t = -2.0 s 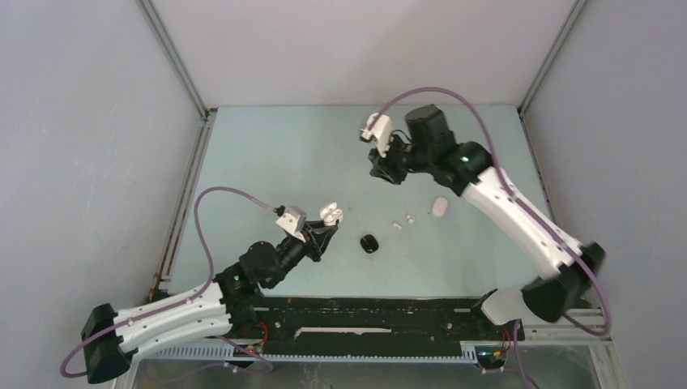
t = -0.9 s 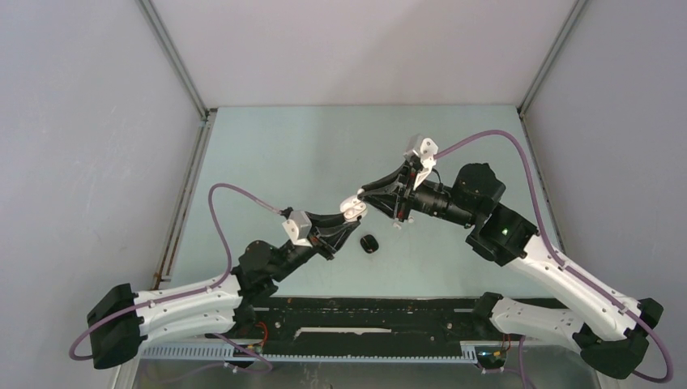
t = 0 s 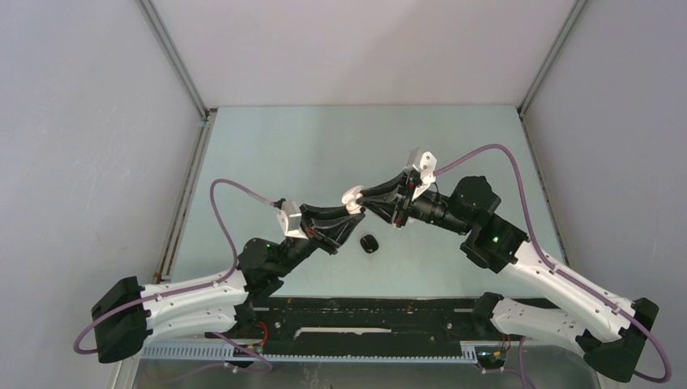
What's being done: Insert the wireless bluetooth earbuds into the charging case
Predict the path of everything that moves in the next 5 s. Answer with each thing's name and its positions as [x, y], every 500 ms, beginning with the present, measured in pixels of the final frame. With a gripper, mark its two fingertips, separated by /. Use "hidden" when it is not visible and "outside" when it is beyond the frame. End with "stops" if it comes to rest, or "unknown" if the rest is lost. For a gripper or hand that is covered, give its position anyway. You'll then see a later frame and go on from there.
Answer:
white square charging case: [352, 200] [352, 200] [352, 199] [355, 201] [358, 202] [367, 216] [380, 237] [383, 246] stops
white earbud: [359, 196] [359, 196] [360, 196] [361, 198] [363, 201] [372, 217] [383, 239] [385, 249] [385, 250] [384, 250] hidden
robot's left gripper: [360, 207]/[363, 212] [361, 208]/[363, 212] [360, 208]/[363, 212] [360, 208]/[363, 212] [362, 211]/[364, 215] [368, 225]/[371, 229] [378, 243]/[380, 249] [380, 252]/[381, 257] stops
robot's right gripper: [357, 197]/[359, 193] [358, 196]/[360, 191] [360, 196]/[362, 191] [361, 198]/[363, 193] [363, 213]/[372, 191] [397, 236]/[402, 199] [404, 248]/[406, 213] [397, 249]/[398, 217] [395, 249]/[396, 218] [392, 249]/[393, 217] [397, 264]/[390, 230]

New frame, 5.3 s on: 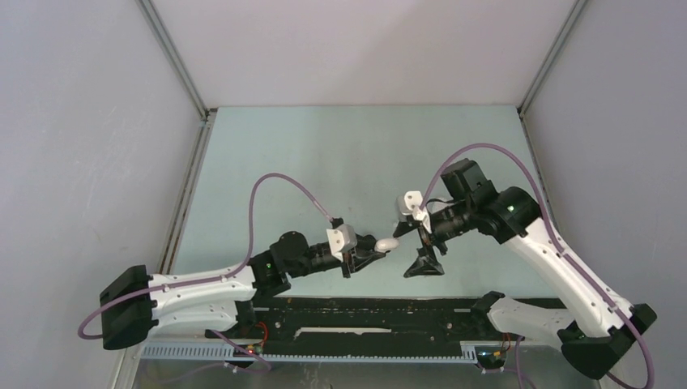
white square charging case: [386, 245] [364, 212] [357, 221] [356, 228] [355, 229] [355, 229] [355, 229] [355, 229] [355, 229] [355, 229] hidden
white oval charging case: [440, 206] [440, 206] [440, 206] [440, 206] [440, 206] [444, 206] [437, 209] [406, 229] [404, 232] [404, 235] [401, 245]
robot's left gripper: [383, 246]/[385, 251] [359, 214]/[363, 216] [355, 231]/[358, 231] [347, 235]/[358, 233] [336, 236]/[349, 234] [340, 237]/[353, 236] [346, 234]/[359, 234] [377, 214]/[386, 218] [393, 225]/[403, 229] [402, 234]/[407, 235] [404, 238]/[407, 240]
robot's right gripper: [404, 274]/[394, 237] [435, 221]/[448, 202] [443, 215]/[462, 205] [430, 214]/[452, 204] [430, 205]/[451, 199] [443, 205]/[458, 201] [434, 210]/[443, 205] [410, 240]/[413, 227] [410, 242]/[413, 229] [410, 242]/[413, 229] [411, 249]/[416, 226]

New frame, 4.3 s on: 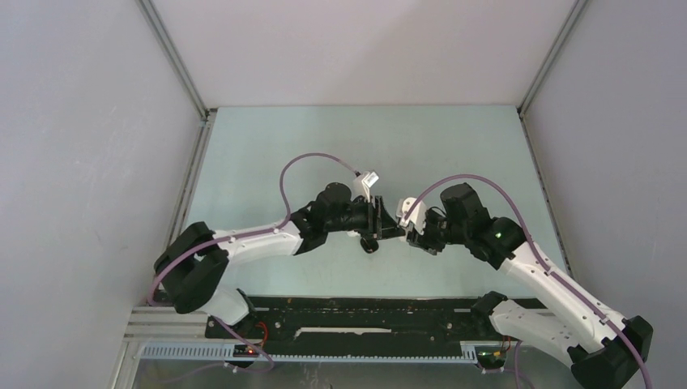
white oval charging case: [405, 232] [402, 242] [399, 251] [399, 255] stops
robot's left gripper: [397, 231]/[405, 233] [406, 235]/[409, 236] [394, 249]/[395, 254] [394, 252]/[395, 258] [392, 248]/[395, 261] [394, 257]/[396, 269] [395, 258]/[398, 270] stops
robot's right gripper: [410, 242]/[413, 229] [411, 244]/[415, 229] [416, 254]/[416, 234] [411, 266]/[409, 253] [406, 261]/[405, 254] [407, 264]/[407, 257] [408, 264]/[407, 257] [409, 264]/[408, 256] [407, 243]/[408, 232] [416, 238]/[415, 222] [408, 264]/[406, 244]

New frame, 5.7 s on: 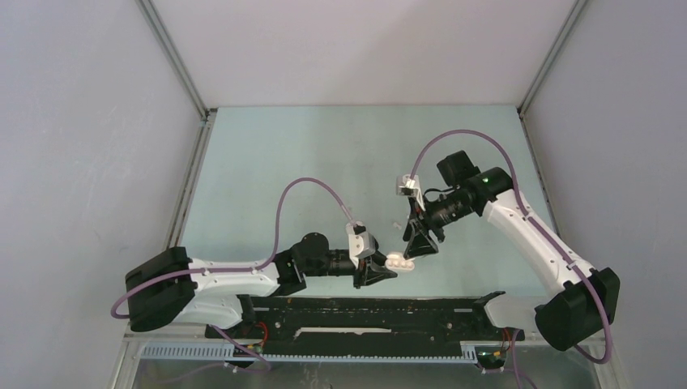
white oval charging case: [399, 262] [396, 255] [379, 248] [375, 249] [375, 250] [375, 251] [377, 254] [382, 252] [381, 251] stops
robot's left gripper: [397, 267]/[397, 273] [395, 262]/[396, 268] [377, 254]/[379, 260] [373, 255]/[376, 261] [372, 256]/[375, 261] [373, 257]/[375, 263] [374, 260]/[376, 265] [380, 259]/[382, 264] [382, 255]/[385, 261] stops
robot's right gripper: [404, 256]/[403, 240] [418, 227]/[419, 216] [416, 213]/[421, 210] [413, 212]/[418, 210] [409, 216]/[414, 214] [409, 216]/[410, 216] [421, 206]/[421, 206] [421, 230]/[421, 230] [389, 225]/[389, 225] [379, 235]/[379, 235] [380, 243]/[380, 243]

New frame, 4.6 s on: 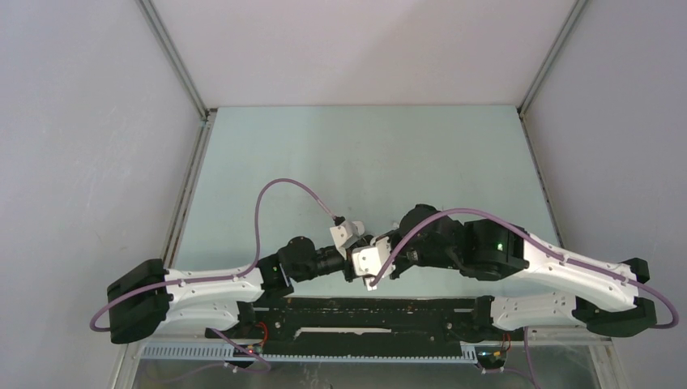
robot's right gripper: [380, 238]/[380, 238] [379, 244]/[379, 244] [375, 243]/[375, 243] [375, 242]/[375, 242] [375, 245]/[374, 241] [392, 235]/[391, 226] [425, 198]/[427, 194] [396, 218]/[399, 213] [391, 220]/[394, 215] [393, 223]/[396, 220] [396, 224]/[396, 224]

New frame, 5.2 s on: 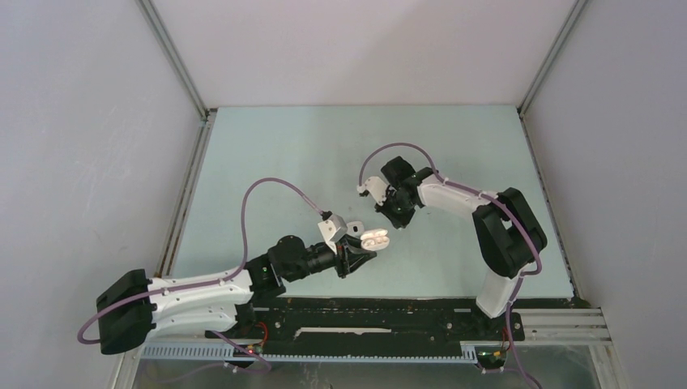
white oval charging case: [375, 240] [376, 242] [377, 244] [376, 244] [376, 244] [376, 244] [376, 245] [376, 246] [377, 246] [382, 249] [386, 253]
white earbud: [369, 244] [370, 246] [371, 247] [371, 247] [370, 247] [370, 247] [370, 248] [370, 249] [372, 249] [376, 251] [381, 255]
white earbud: [398, 227] [418, 220] [418, 220] hidden hidden hidden hidden hidden hidden [421, 231] [403, 260]
robot's left gripper: [373, 247]/[376, 252] [374, 250]/[377, 255] [374, 250]/[377, 256] [373, 249]/[375, 254] [373, 251]/[376, 256] [373, 251]/[376, 256] [373, 252]/[376, 257] [373, 252]/[376, 257] [374, 253]/[376, 258] [378, 256]/[381, 262] [385, 257]/[387, 262]
robot's right gripper: [397, 226]/[397, 226] [419, 211]/[419, 211] [423, 226]/[423, 226] [413, 225]/[414, 223] [413, 223]/[414, 222] [417, 225]/[418, 222] [417, 224]/[419, 219] [417, 213]/[417, 212] [436, 202]/[436, 202] [423, 241]/[423, 241] [403, 262]/[403, 262]

